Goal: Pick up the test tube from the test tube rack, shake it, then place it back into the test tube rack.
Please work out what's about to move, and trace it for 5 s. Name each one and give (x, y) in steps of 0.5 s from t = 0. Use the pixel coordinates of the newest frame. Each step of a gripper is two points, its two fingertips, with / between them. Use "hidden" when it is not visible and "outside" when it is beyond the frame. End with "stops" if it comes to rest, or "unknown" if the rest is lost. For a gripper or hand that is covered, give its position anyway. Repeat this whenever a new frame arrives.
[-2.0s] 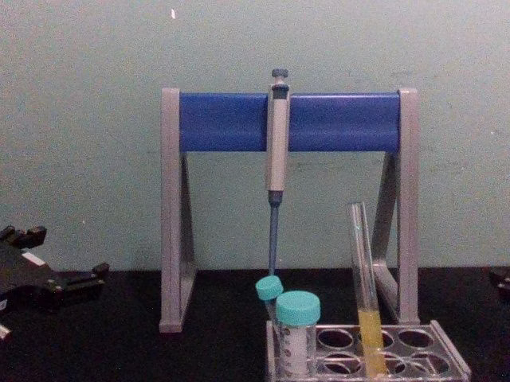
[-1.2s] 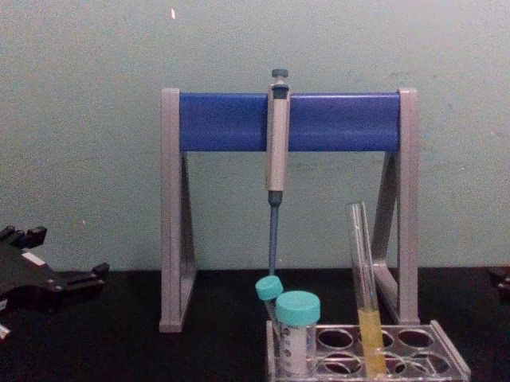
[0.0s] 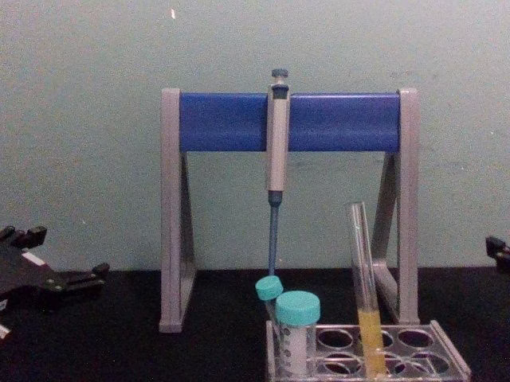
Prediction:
glass test tube with yellow liquid: (367, 301) (367, 301) (367, 301) (367, 301) (367, 301) (367, 301) (367, 301) (369, 301) (373, 292) (379, 271) (384, 251)
robot's right gripper: (494, 245)/outside (449, 218)/(507, 184) (390, 222)/(442, 189) (351, 244)/(400, 216) (338, 266)/(386, 241) (334, 276)/(380, 250) (335, 276)/(381, 250) (342, 271)/(373, 254) (354, 265)/(365, 259) (354, 264)/(366, 258) (359, 242)/(370, 236)

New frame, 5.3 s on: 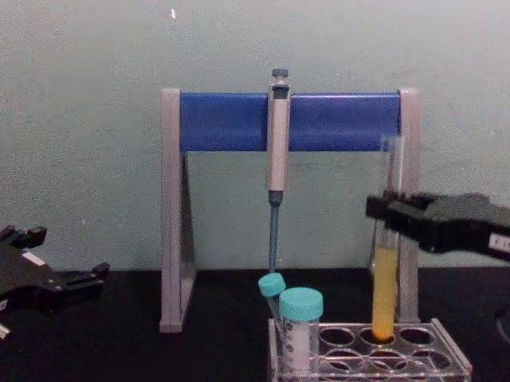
glass test tube with yellow liquid: (387, 239) (393, 217) (399, 195) (414, 179) (441, 170) (469, 161) (422, 166) (446, 168) (468, 169) (431, 172) (452, 192)
robot's right gripper: (373, 202)/(385, 197) (415, 150)/(428, 146) (416, 147)/(429, 143) (378, 151)/(389, 146) (436, 169)/(447, 162) (452, 131)/(466, 124) (400, 131)/(412, 127) (444, 154)/(454, 148) (450, 129)/(462, 124) (411, 136)/(421, 133) (442, 151)/(452, 146)

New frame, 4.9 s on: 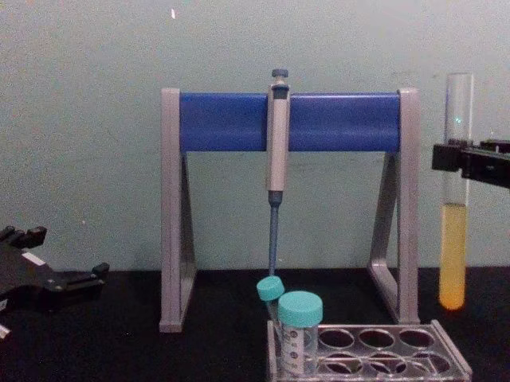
glass test tube with yellow liquid: (456, 191) (438, 194) (421, 197) (404, 203) (392, 224) (382, 242) (376, 267) (373, 285) (374, 291) (375, 294) (372, 298)
robot's right gripper: (438, 152)/(447, 148) (436, 135)/(448, 130) (397, 149)/(407, 146) (388, 162)/(398, 158) (374, 183)/(383, 179) (366, 207)/(375, 202) (358, 234)/(367, 228) (355, 251)/(364, 245) (355, 261)/(364, 254) stops

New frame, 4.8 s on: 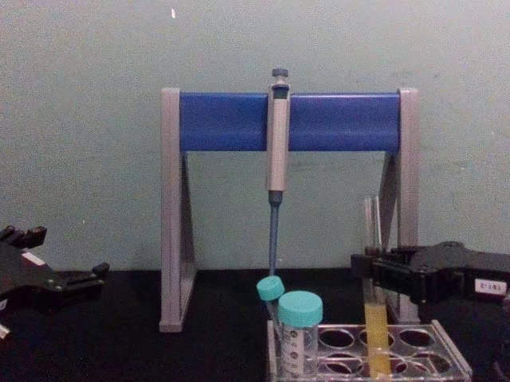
robot's right gripper: (356, 262)/(365, 255) (346, 266)/(370, 250) (340, 272)/(378, 246) (373, 215)/(416, 191) (462, 204)/outside (469, 287)/outside (469, 284)/outside stops

